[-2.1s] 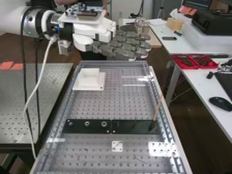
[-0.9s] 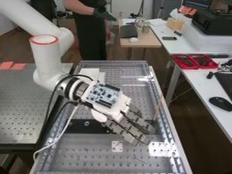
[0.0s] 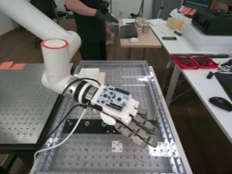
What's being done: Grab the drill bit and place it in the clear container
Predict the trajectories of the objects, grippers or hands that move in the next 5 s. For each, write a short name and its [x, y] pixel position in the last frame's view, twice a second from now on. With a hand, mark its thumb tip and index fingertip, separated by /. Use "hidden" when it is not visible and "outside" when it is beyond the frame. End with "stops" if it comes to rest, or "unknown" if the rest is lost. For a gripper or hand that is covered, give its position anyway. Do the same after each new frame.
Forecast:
five-fingered robot hand: [129, 121]/[142, 122] [130, 119]/[141, 120] [131, 119]/[139, 119] [132, 120]/[138, 121] [132, 120]/[138, 121] [133, 120]/[138, 120] [132, 120]/[137, 120] [132, 120]/[136, 120] [131, 110]/[137, 110] [131, 102]/[138, 102] [130, 112]/[140, 112]
human hand in black glove on the left: [110, 20]/[118, 22] [110, 20]/[118, 22] [111, 20]/[118, 22] [112, 21]/[119, 22] [112, 21]/[119, 22] [112, 21]/[119, 22] [112, 21]/[118, 23] [112, 20]/[118, 21] [112, 14]/[119, 14] [112, 12]/[119, 12] [112, 18]/[118, 19]

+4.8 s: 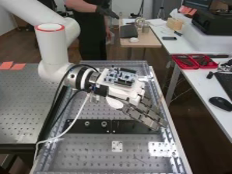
five-fingered robot hand: [130, 108]/[140, 108] [130, 117]/[140, 118] [132, 120]/[139, 120] [132, 120]/[138, 121] [132, 120]/[137, 120] [133, 120]/[137, 120] [132, 120]/[137, 120] [132, 120]/[137, 120] [133, 120]/[137, 120] [133, 120]/[137, 120] [134, 116]/[138, 116]
human hand in black glove on the left: [112, 16]/[118, 17] [111, 20]/[118, 21] [111, 21]/[118, 22] [111, 21]/[118, 22] [111, 21]/[118, 22] [112, 21]/[119, 22] [112, 21]/[119, 22] [112, 21]/[119, 22] [112, 21]/[119, 23] [112, 20]/[119, 22] [113, 16]/[119, 17]

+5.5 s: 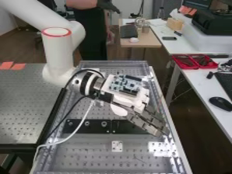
thin dark drill bit: hidden hidden [131, 64] [128, 59] [127, 67] [127, 70] [127, 72] [126, 77] stops
five-fingered robot hand: [135, 113]/[139, 112] [132, 85]/[136, 85] [129, 60]/[133, 60] [126, 56]/[130, 55] [125, 64]/[129, 64] [125, 67]/[130, 67] [126, 66]/[131, 66] [125, 57]/[134, 58] [123, 48]/[139, 49] [122, 40]/[144, 39] [120, 37]/[149, 34]
human hand in black glove on the left: [113, 12]/[120, 12] outside outside [111, 3]/[117, 3] [111, 6]/[117, 7] [112, 7]/[118, 8] [112, 7]/[118, 8] outside outside outside outside

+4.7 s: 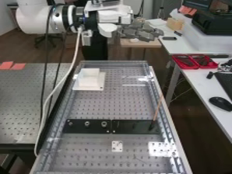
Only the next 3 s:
five-fingered robot hand: [121, 37]/[146, 35] [120, 37]/[152, 34] [119, 36]/[152, 32] [119, 37]/[152, 33] [116, 34]/[151, 30] [111, 29]/[148, 27] [108, 28]/[148, 28]

